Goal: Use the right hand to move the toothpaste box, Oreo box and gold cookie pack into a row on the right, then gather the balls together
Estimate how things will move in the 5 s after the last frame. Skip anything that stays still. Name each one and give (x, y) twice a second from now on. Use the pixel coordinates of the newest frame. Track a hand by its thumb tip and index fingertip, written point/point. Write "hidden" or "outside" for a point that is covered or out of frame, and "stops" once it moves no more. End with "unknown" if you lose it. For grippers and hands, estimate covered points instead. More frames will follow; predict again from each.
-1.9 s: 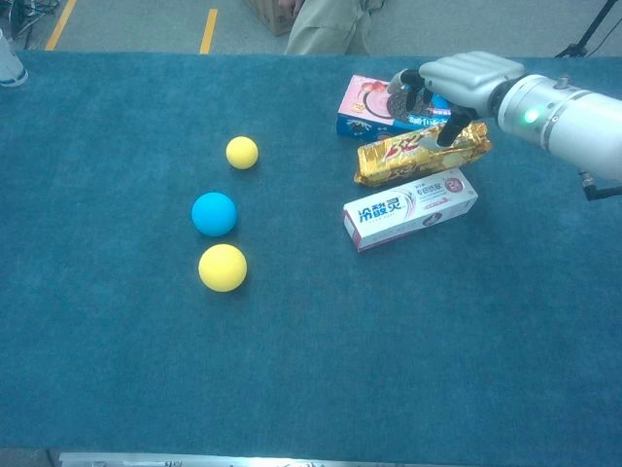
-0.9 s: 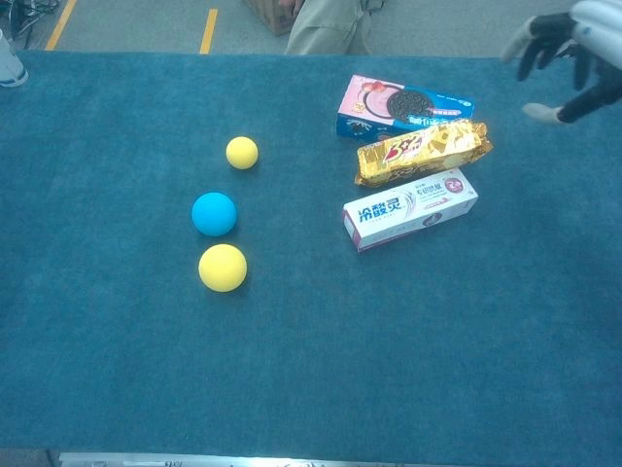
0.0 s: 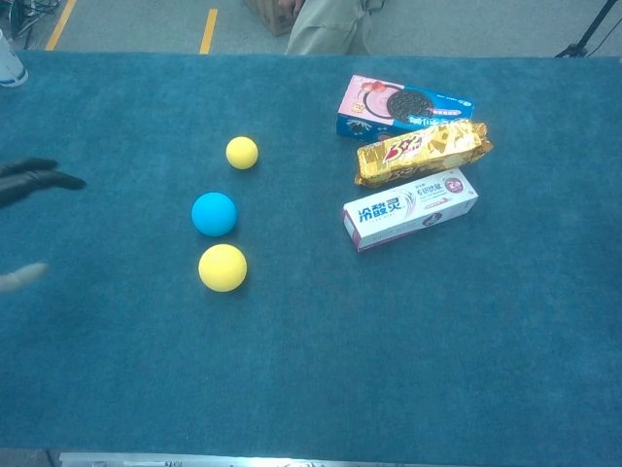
large yellow ball: (223, 268) (223, 268) (223, 268) (223, 268) (223, 268) (215, 275) (198, 284) (175, 285) (158, 272) (144, 235) (150, 188)
left robot hand: (45, 268)/(84, 185) (133, 296)/(190, 231) (186, 294)/(243, 249) (212, 296)/(270, 263) (215, 300)/(272, 272) (211, 307)/(261, 284) (206, 313)/(250, 291) (192, 313)/(230, 290) (178, 298)/(212, 275) (168, 258)/(198, 232) (176, 205)/(202, 176)

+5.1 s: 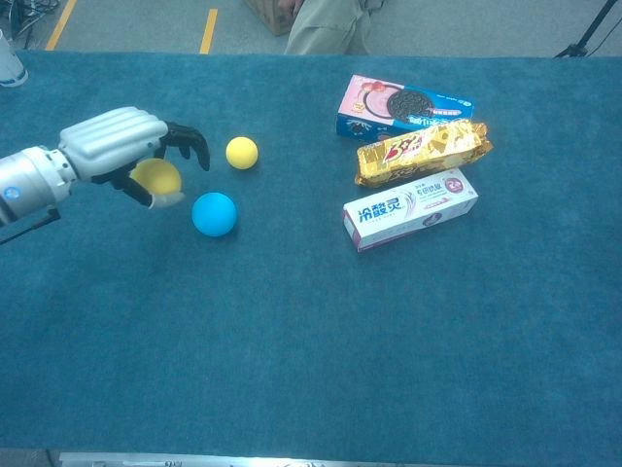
large yellow ball: (155, 182) (166, 174) (161, 178) (161, 184) stops
small yellow ball: (242, 153) (242, 153) (242, 153) (242, 153) (242, 153) (242, 153) (242, 153) (242, 153) (240, 153) (231, 157) (215, 166)
left robot hand: (182, 197)/(207, 168) (192, 184)/(212, 159) (188, 187)/(212, 155) (186, 187)/(214, 151) (191, 179)/(221, 138) (219, 147)/(239, 122) (258, 121)/(257, 122) (272, 136)/(262, 132) (275, 148)/(260, 144) (262, 156)/(249, 152) (241, 167)/(229, 161)

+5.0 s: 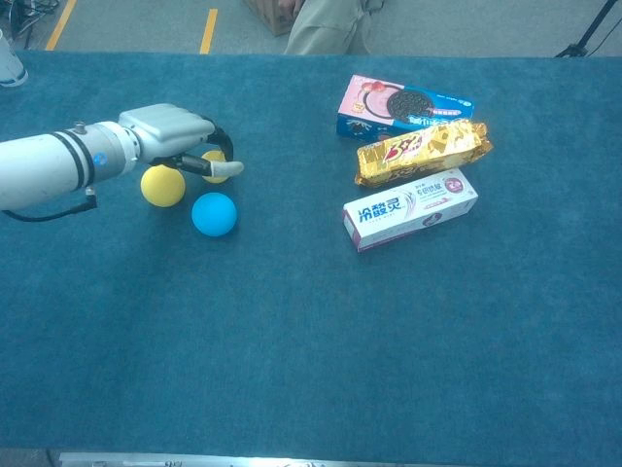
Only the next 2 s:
left robot hand: (241, 167)/(229, 161) (215, 146)/(207, 138) (95, 139)/(105, 85) (30, 146)/(37, 78) outside

